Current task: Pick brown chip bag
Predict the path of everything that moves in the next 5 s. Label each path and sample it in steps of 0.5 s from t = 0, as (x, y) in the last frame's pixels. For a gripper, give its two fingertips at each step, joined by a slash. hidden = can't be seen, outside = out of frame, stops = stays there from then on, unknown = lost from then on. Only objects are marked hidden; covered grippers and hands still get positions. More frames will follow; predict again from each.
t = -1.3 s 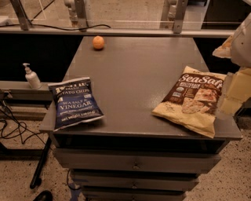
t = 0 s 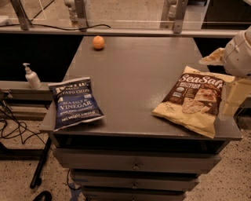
brown chip bag: (195, 101) (195, 101) (195, 101) (195, 101) (195, 101) (190, 97) (187, 91) (184, 85) (176, 74) (170, 66) (171, 67)
robot gripper: (200, 62)/(222, 118) (194, 65)/(229, 118) (190, 73)/(234, 122) (186, 83)/(233, 130) (179, 93)/(216, 130) (178, 102)/(205, 116) (174, 97)/(194, 102) (169, 85)/(182, 89) (161, 69)/(172, 73) (156, 55)/(165, 60) (157, 55)/(167, 60)

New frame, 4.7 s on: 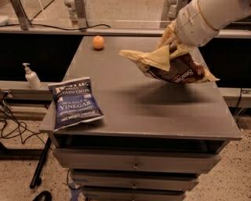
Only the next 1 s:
brown chip bag: (171, 66) (170, 60) (165, 41)
robot gripper: (156, 54)/(166, 59) (156, 48)/(166, 54) (151, 28)/(163, 35)

